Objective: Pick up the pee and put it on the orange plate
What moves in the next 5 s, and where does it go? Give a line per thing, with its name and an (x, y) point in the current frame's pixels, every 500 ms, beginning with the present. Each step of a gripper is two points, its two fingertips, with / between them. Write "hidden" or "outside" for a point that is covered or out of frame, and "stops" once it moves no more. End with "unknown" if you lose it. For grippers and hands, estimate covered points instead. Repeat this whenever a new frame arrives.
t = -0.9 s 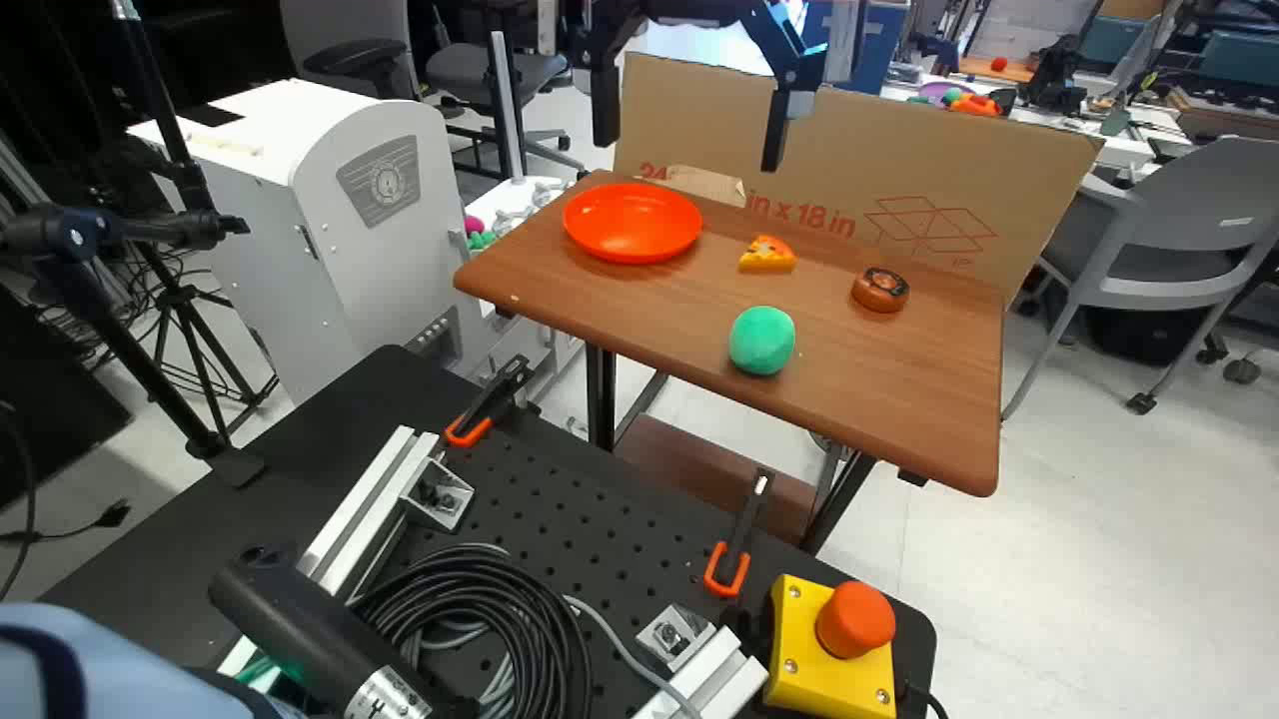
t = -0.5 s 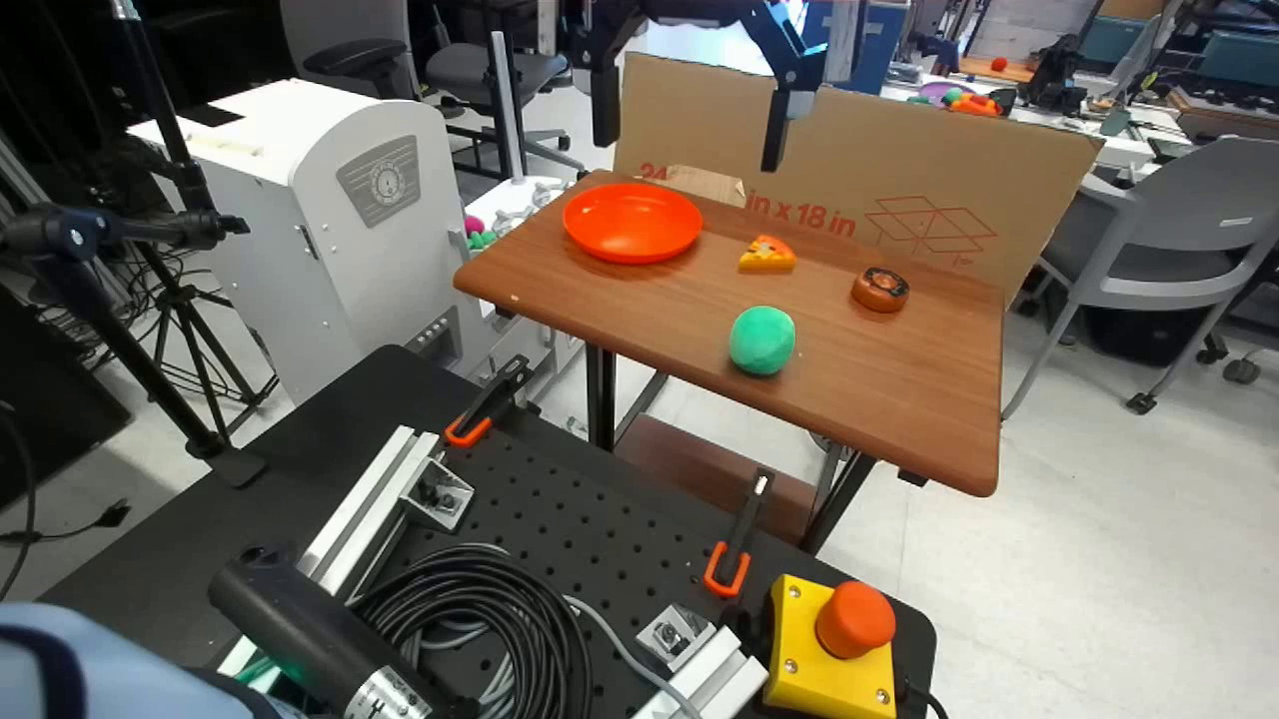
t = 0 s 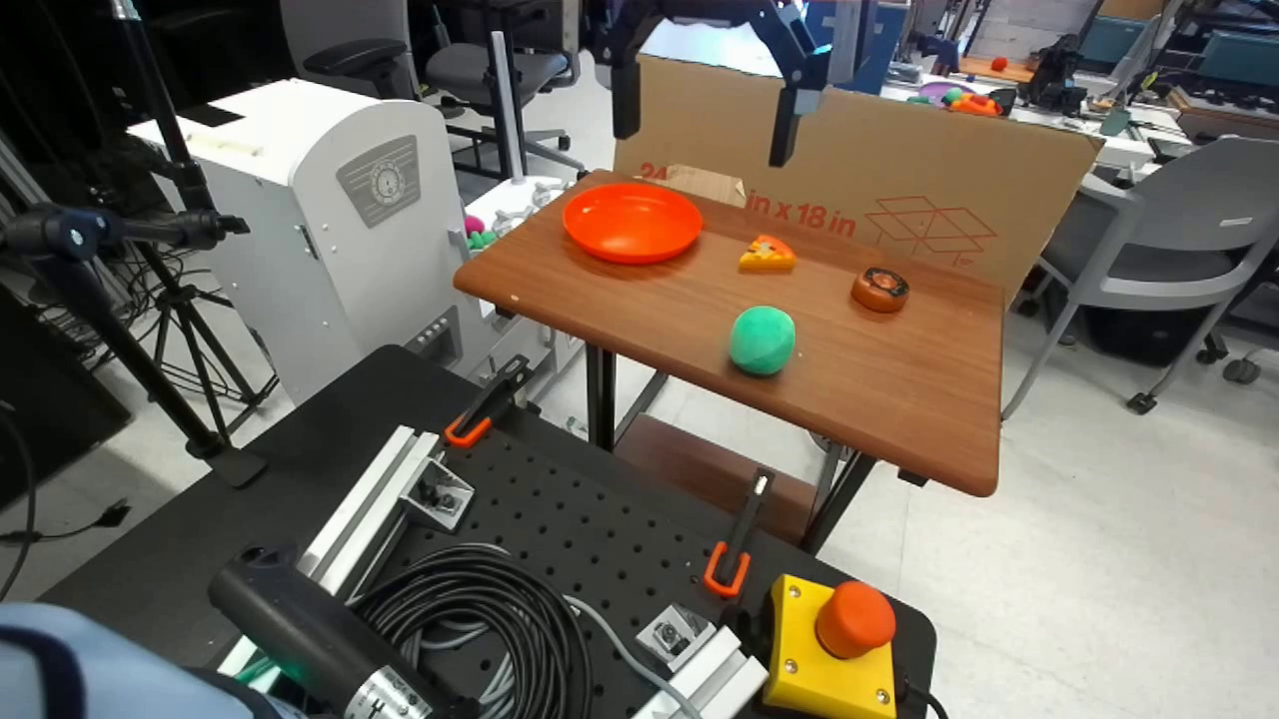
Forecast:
green plush ball: (761, 340) (761, 340) (761, 340) (761, 340) (755, 329) (717, 262) (660, 156) (638, 177) (643, 204) (649, 218) (649, 218)
gripper: (777, 160)/(636, 138) (853, 200)/(741, 171) (854, 298)/(765, 270) (813, 337)/(734, 311) (785, 367)/(725, 346) (730, 281)/(707, 275) (676, 176)/(655, 170) (651, 203)/(632, 198) (667, 222)/(627, 214) (676, 218)/(616, 209) (678, 227)/(614, 218)

